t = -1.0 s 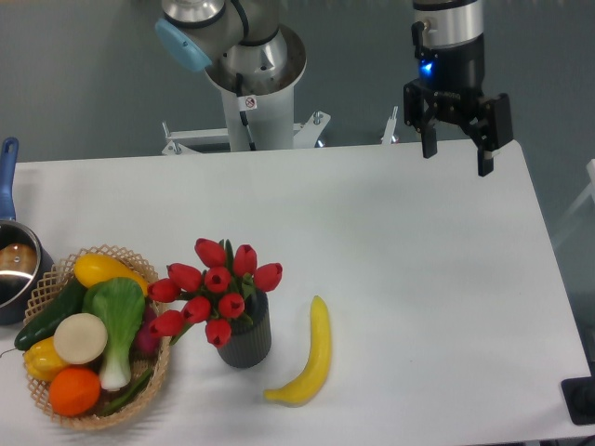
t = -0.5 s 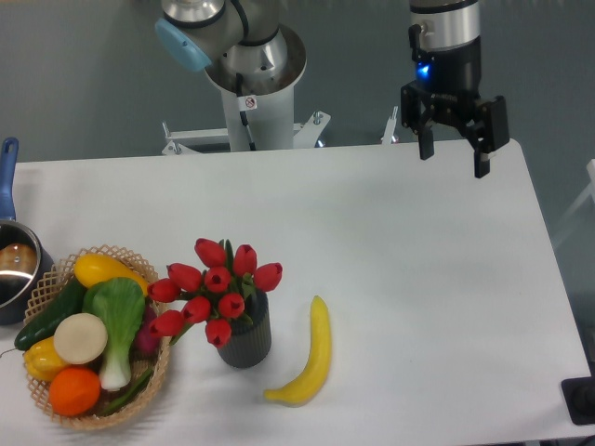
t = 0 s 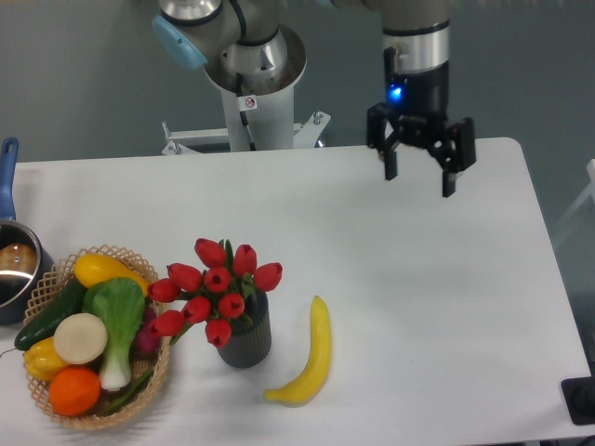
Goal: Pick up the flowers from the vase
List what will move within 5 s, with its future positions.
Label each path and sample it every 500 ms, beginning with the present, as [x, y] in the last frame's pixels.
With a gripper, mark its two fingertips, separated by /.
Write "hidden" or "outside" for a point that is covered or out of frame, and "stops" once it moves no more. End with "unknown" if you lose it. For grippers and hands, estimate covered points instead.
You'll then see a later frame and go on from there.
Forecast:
gripper: [449, 191]/[395, 176] [380, 219]/[330, 199] [319, 235]/[268, 207] [301, 243]/[251, 209] [295, 280]/[248, 242] [279, 296]/[238, 256] [259, 304]/[221, 262] [250, 312]/[213, 269] [241, 311]/[215, 280] [237, 309]/[219, 287] [233, 306]/[217, 288]

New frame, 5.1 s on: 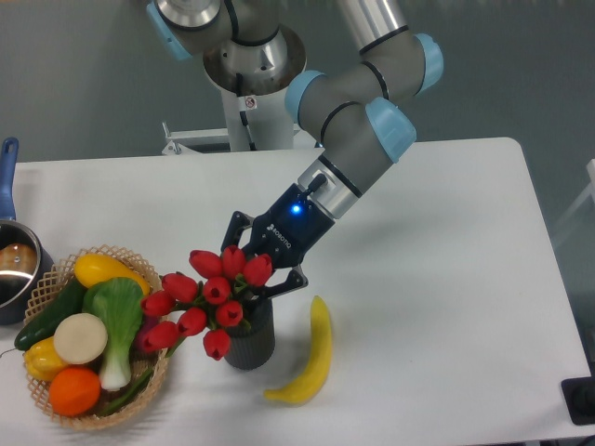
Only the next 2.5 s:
red tulip bouquet: [210, 300] [201, 282] [187, 248] [188, 226] [193, 207] [212, 196]
gripper: [233, 306]/[217, 288] [225, 288]/[207, 269] [210, 262]/[191, 240] [217, 246]/[197, 223] [219, 222]/[198, 198] [248, 214]/[226, 189]

